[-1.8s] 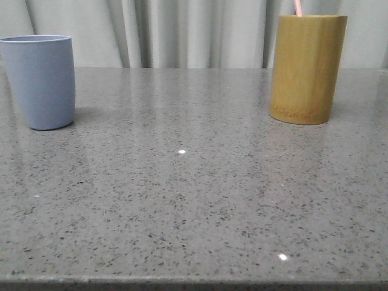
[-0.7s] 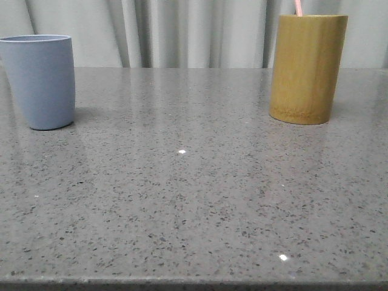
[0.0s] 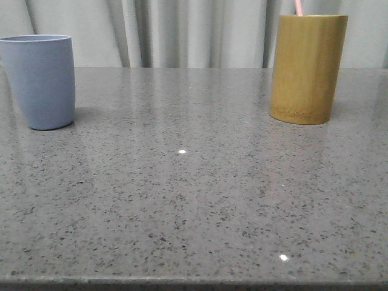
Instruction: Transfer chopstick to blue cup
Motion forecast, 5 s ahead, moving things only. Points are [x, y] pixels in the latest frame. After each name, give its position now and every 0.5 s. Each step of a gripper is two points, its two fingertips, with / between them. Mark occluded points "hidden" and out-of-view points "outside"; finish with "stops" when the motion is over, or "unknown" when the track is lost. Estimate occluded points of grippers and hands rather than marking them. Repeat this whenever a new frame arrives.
blue cup: [41, 81] [41, 81] [41, 81] [41, 81] [41, 81] [45, 78] [51, 72] [77, 62] [152, 62] [175, 74] [176, 78]
black gripper: outside outside outside outside [2, 32]/[33, 33] [6, 38]/[31, 38] [12, 49]/[28, 47] [40, 54]/[48, 50] [121, 57]/[129, 53] [142, 59]/[164, 55] outside

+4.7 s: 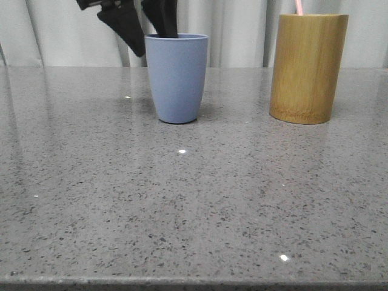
pink chopstick: [300, 13] [300, 13] [300, 13] [300, 13] [300, 13] [300, 13] [300, 13] [300, 13] [302, 12] [304, 7] [309, 4]

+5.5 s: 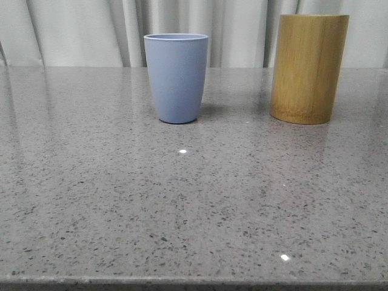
pink chopstick: hidden [181, 18] [173, 24] [161, 24] [157, 24] stops

